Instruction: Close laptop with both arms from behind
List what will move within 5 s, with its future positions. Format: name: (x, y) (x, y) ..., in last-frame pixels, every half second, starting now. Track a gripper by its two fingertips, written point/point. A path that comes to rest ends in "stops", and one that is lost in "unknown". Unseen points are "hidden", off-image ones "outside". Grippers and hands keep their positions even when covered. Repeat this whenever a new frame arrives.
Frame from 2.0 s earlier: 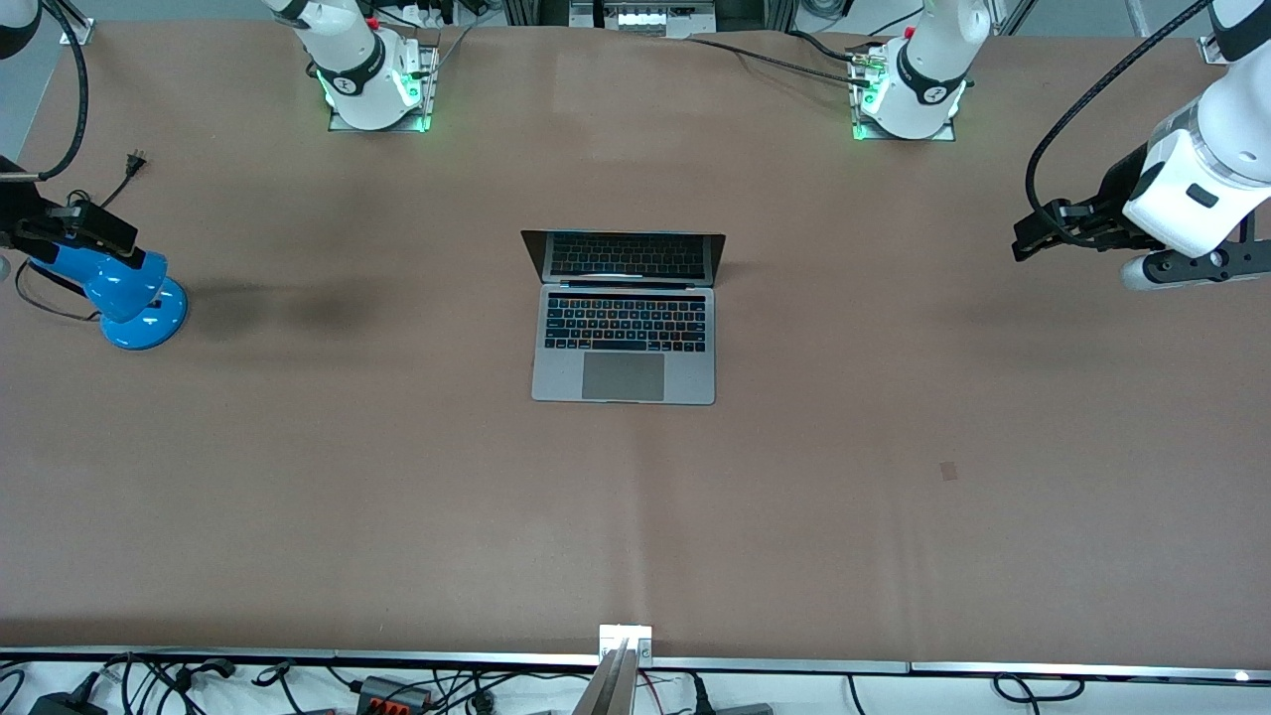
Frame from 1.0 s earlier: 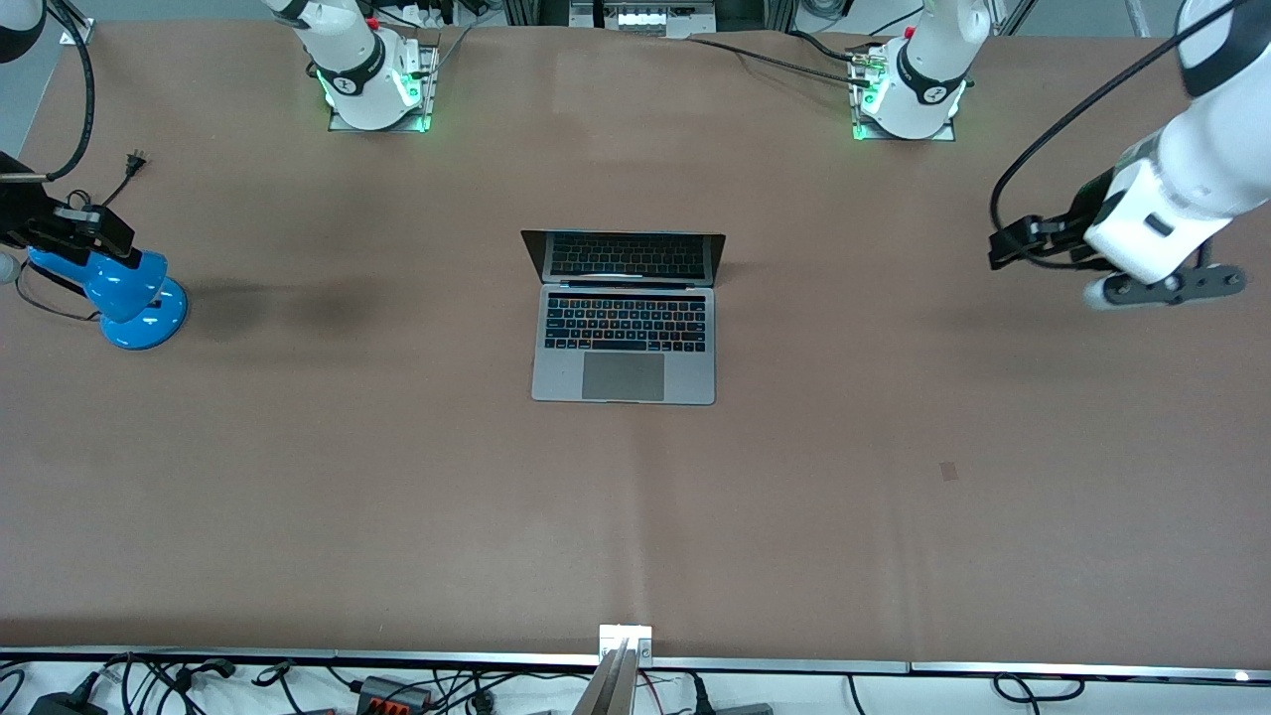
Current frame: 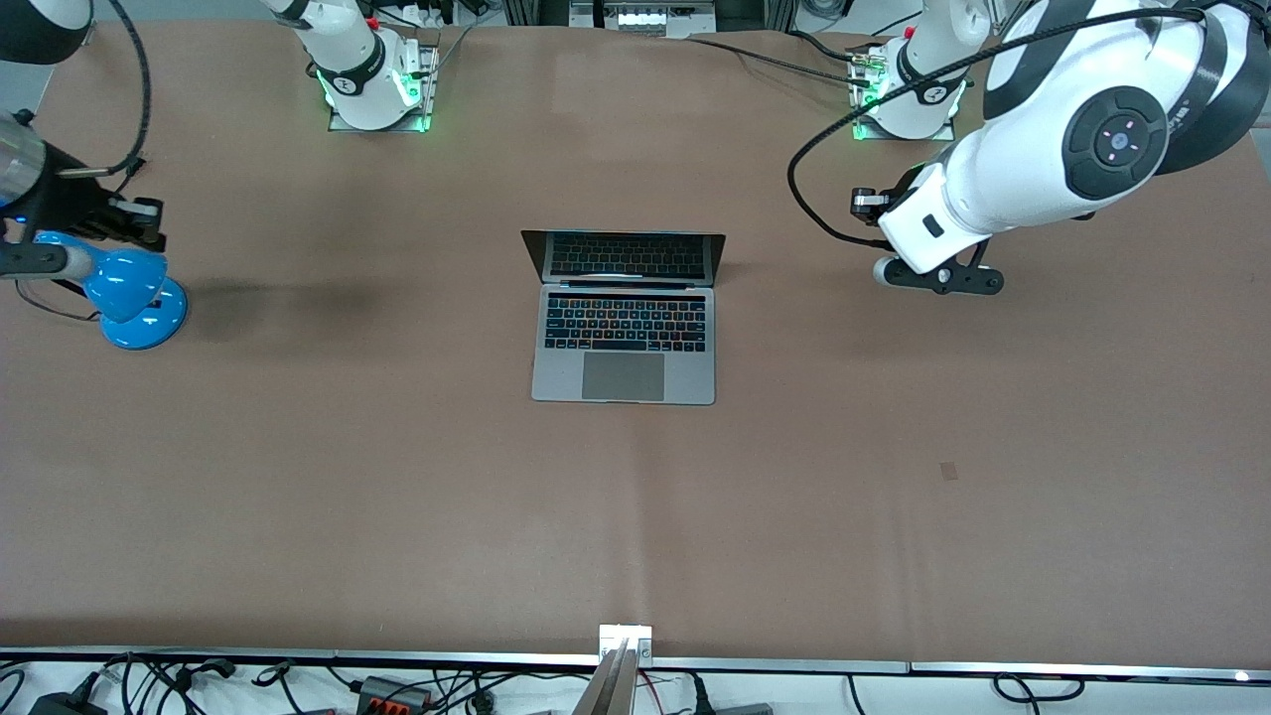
silver laptop: (624, 318) (624, 318) (624, 318) (624, 318) (624, 322) (624, 326) (624, 340) stops
robot's left gripper: (866, 218)/(874, 219) (841, 213)/(841, 213) (753, 205)/(753, 205) (697, 196)/(698, 196) (668, 195)/(669, 195) (673, 220)/(673, 220) (678, 261)/(679, 261) (680, 288)/(680, 288) (680, 313)/(681, 313) (681, 320)/(681, 320) (681, 325)/(682, 325)
robot's right gripper: (161, 244)/(162, 244) (261, 221)/(262, 220) (405, 225)/(406, 225) (517, 195)/(517, 195) (536, 212)/(536, 212) (546, 245)/(547, 245) (546, 280)/(547, 280) (546, 316)/(547, 316) (547, 350)/(548, 350) (547, 370)/(548, 370) (551, 377)/(551, 377)

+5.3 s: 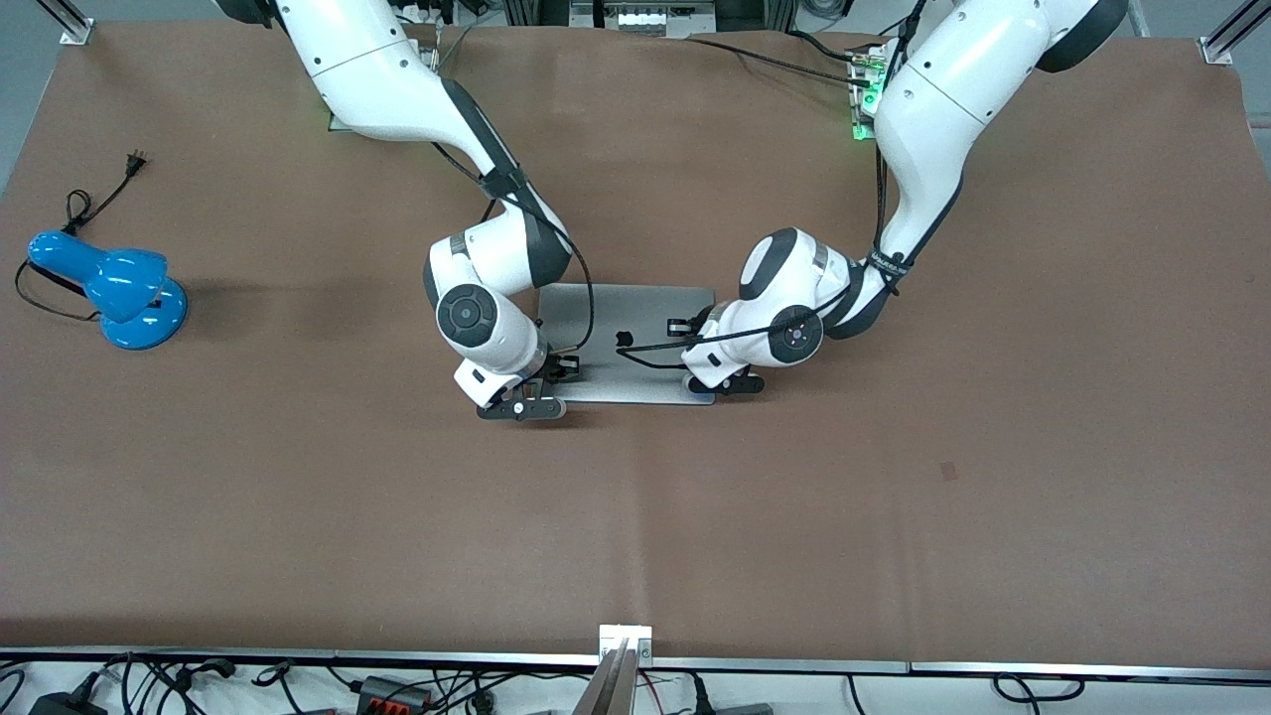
robot's left gripper: (683, 328)/(683, 328) (720, 328)/(720, 328) (811, 293)/(812, 293) (880, 217)/(882, 217) (892, 221)/(921, 224) (918, 232)/(988, 238) (1016, 264)/(1084, 256) (1035, 282)/(1111, 272) (1024, 282)/(1102, 275) (1020, 267)/(1099, 262) (1020, 265)/(1098, 260)
robot's right gripper: (551, 378)/(552, 378) (524, 393)/(524, 393) (427, 357)/(427, 357) (338, 334)/(363, 334) (253, 341)/(329, 347) (207, 350)/(282, 359) (79, 350)/(151, 364) (52, 337)/(131, 345) (69, 289)/(147, 296) (67, 270)/(146, 277) (73, 266)/(151, 272)

